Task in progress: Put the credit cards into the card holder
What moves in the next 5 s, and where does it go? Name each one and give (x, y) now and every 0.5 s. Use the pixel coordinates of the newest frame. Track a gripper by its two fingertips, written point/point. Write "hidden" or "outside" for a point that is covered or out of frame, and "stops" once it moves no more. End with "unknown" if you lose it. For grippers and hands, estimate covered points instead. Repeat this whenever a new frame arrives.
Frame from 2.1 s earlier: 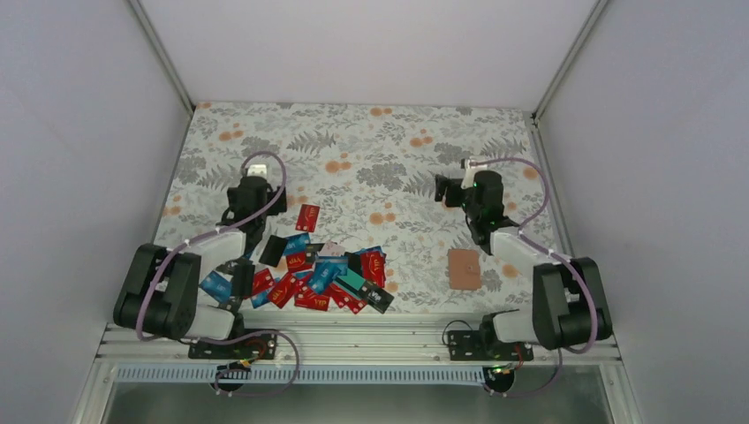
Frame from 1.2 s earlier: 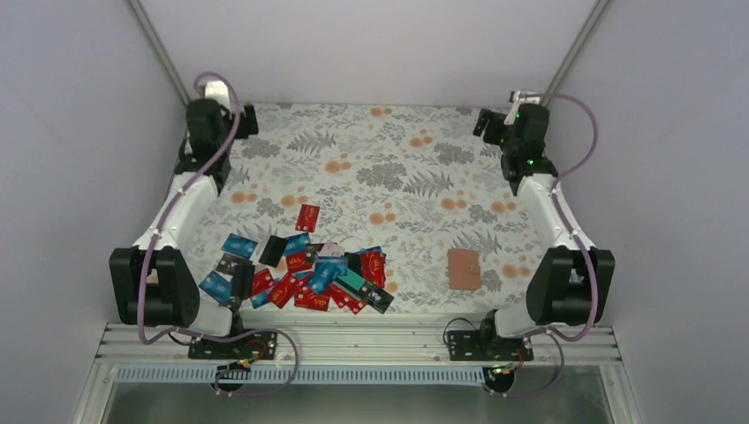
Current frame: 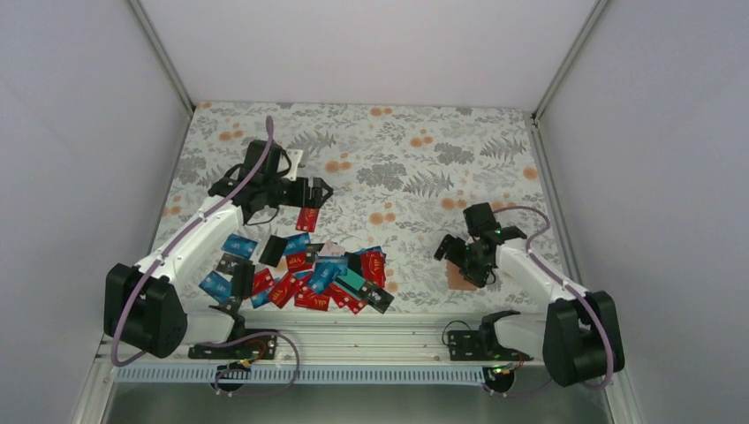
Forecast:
tan leather card holder: (462, 269) (443, 258) (415, 237) (410, 233) (407, 232) (398, 229) (391, 209) (384, 179) (377, 149) (375, 144) (371, 153)
robot's left gripper: (301, 188)/(331, 191) (279, 182)/(312, 182) (321, 194)/(349, 199) (375, 219)/(397, 224) (382, 226)/(402, 228) (366, 211)/(395, 211) (355, 200)/(381, 201) (338, 173)/(358, 174) (343, 151)/(353, 156) (357, 148)/(362, 153) (365, 152)/(365, 153)
robot's right gripper: (435, 257)/(465, 278) (412, 250)/(445, 265) (389, 220)/(419, 230) (411, 234)/(433, 241) (416, 235)/(424, 238) (411, 235)/(412, 236) (404, 216)/(405, 216) (396, 181)/(397, 181) (396, 151)/(396, 151) (394, 152)/(393, 152) (391, 156)/(391, 156)

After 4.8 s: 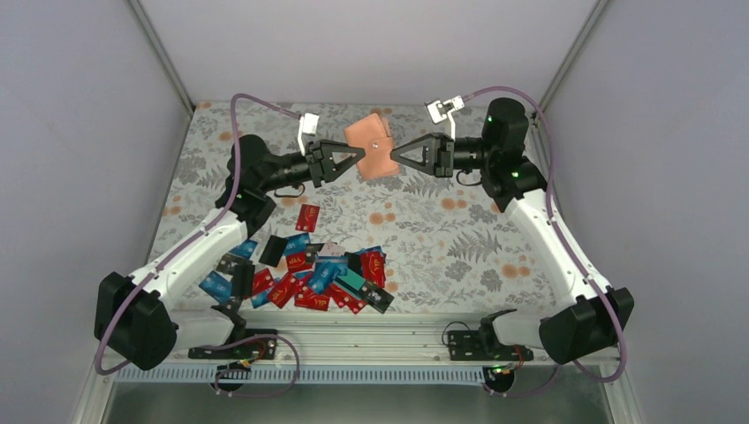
tan leather card holder: (372, 146) (370, 167) (358, 188) (366, 214) (368, 216) (369, 217) (370, 216) (371, 216) (366, 200) (369, 181) (378, 179)
robot's left gripper: (363, 150)/(364, 152) (360, 171)/(361, 171) (351, 191)/(352, 191) (360, 216)/(361, 216) (364, 214)/(366, 215) (363, 219)/(365, 219) (362, 224)/(364, 224) (367, 215)/(369, 216) (360, 198)/(361, 198) (361, 182)/(363, 182) (370, 181)/(371, 182)
robot's right gripper: (391, 156)/(391, 155) (391, 172)/(395, 168) (396, 182)/(419, 174) (380, 206)/(405, 201) (371, 211)/(391, 212) (370, 215)/(386, 217) (370, 220)/(386, 222) (391, 231)/(407, 232) (393, 211)/(407, 212) (383, 196)/(394, 191) (393, 185)/(400, 181)

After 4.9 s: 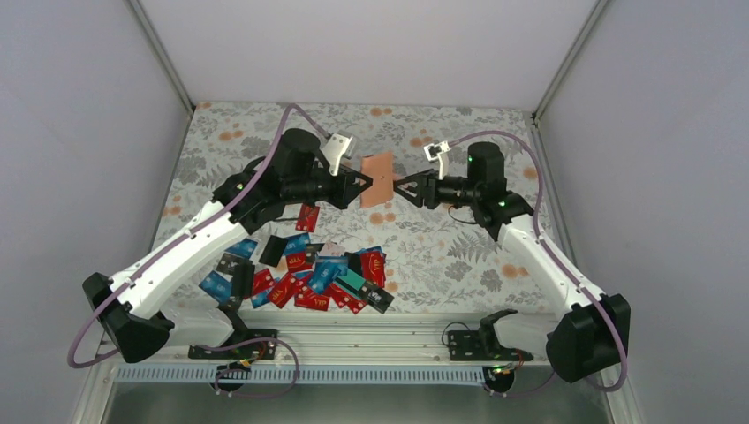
tan leather card holder: (377, 179) (383, 182) (387, 183) (387, 183) (387, 183) (386, 192) (382, 207) (378, 216) stops
robot's left gripper: (368, 180)/(370, 181) (376, 182)/(377, 183) (378, 182)/(379, 183) (378, 183)/(379, 184) (379, 182)/(380, 183) (377, 187)/(379, 188) (374, 208)/(376, 208) (355, 213)/(370, 217) (335, 198)/(368, 207) (356, 209)/(386, 221) (359, 205)/(386, 216)
robot's right gripper: (393, 185)/(400, 181) (398, 183)/(402, 179) (399, 184)/(402, 180) (398, 187)/(401, 182) (399, 187)/(399, 187) (398, 191)/(398, 191) (394, 213)/(395, 214) (390, 222)/(391, 222) stops

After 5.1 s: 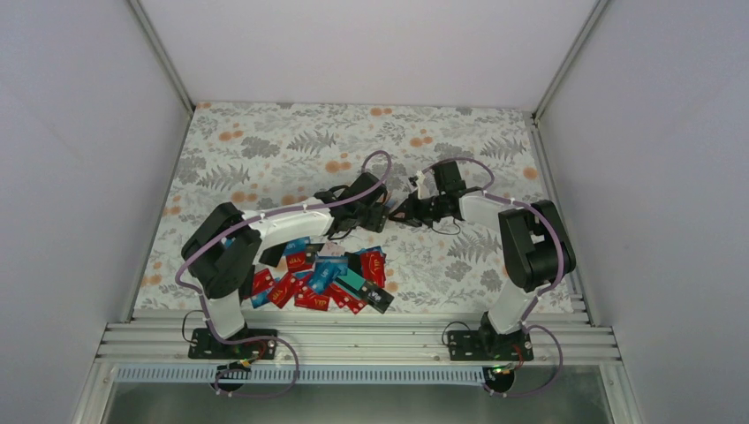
robot's left gripper: (359, 205)/(384, 215) (357, 207)/(377, 214) (361, 208)/(363, 209) (349, 223)/(351, 223) (341, 233)/(355, 230) (338, 217)/(362, 214) (351, 269)/(375, 277) (364, 293)/(379, 298) (364, 291)/(373, 292) stops
robot's right gripper: (390, 218)/(391, 218) (390, 219)/(391, 219) (392, 222)/(393, 222) (394, 219)/(395, 219) (399, 215)/(404, 216) (403, 222)/(413, 224) (390, 264)/(402, 264) (388, 282)/(400, 282) (387, 281)/(399, 281) (386, 283)/(398, 283) (381, 290)/(397, 290)

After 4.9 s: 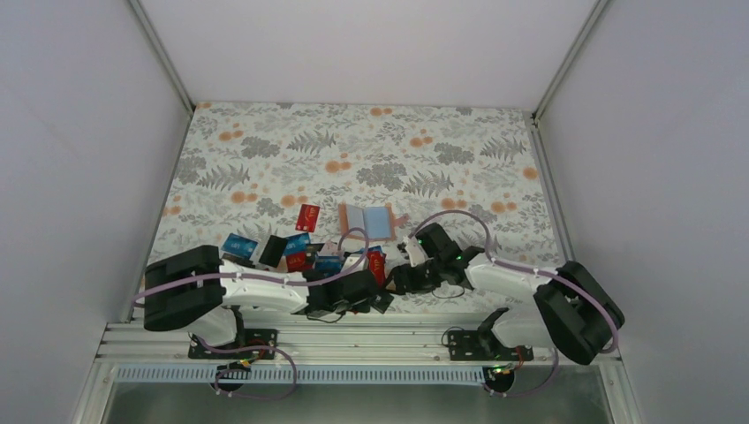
black credit card: (376, 296) (376, 302) (375, 302) (374, 302) (374, 302) (374, 302) (375, 301) (376, 298) (378, 288) (386, 219) (387, 168)
robot's left gripper: (360, 293)/(369, 294) (360, 294)/(368, 295) (361, 294)/(368, 295) (362, 294)/(369, 295) (363, 294)/(369, 295) (363, 295)/(369, 296) (363, 295)/(369, 296) (360, 296)/(366, 297) (351, 269)/(370, 273) (332, 210)/(370, 211) (338, 173)/(359, 168)
robot's right gripper: (382, 289)/(397, 289) (372, 300)/(386, 297) (383, 306)/(400, 308) (382, 318)/(398, 328) (381, 312)/(395, 324) (376, 310)/(388, 320) (375, 312)/(382, 317) (374, 306)/(376, 307) (376, 297)/(377, 298) (386, 233)/(386, 234) (389, 185)/(389, 185)

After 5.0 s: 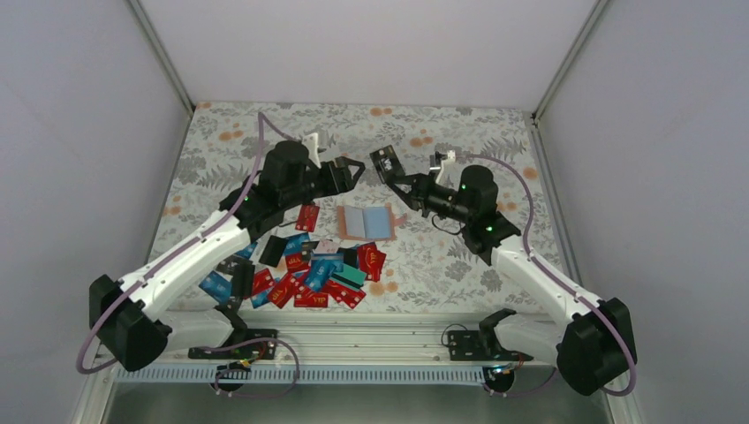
black credit card: (387, 164) (385, 150) (383, 146) (381, 145) (372, 166) (362, 203) (358, 215) (357, 224) stops
robot's left gripper: (341, 170)/(363, 165) (354, 152)/(369, 148) (367, 151)/(375, 149) (375, 147)/(375, 147) (363, 171)/(363, 171) (357, 204)/(358, 204) (354, 216)/(355, 216) (354, 224)/(354, 224) stops
robot's right gripper: (389, 180)/(389, 181) (387, 167)/(387, 168) (386, 164)/(386, 165) (384, 163)/(384, 164) (380, 185)/(392, 191) (381, 213)/(394, 217) (386, 216)/(395, 219) stops

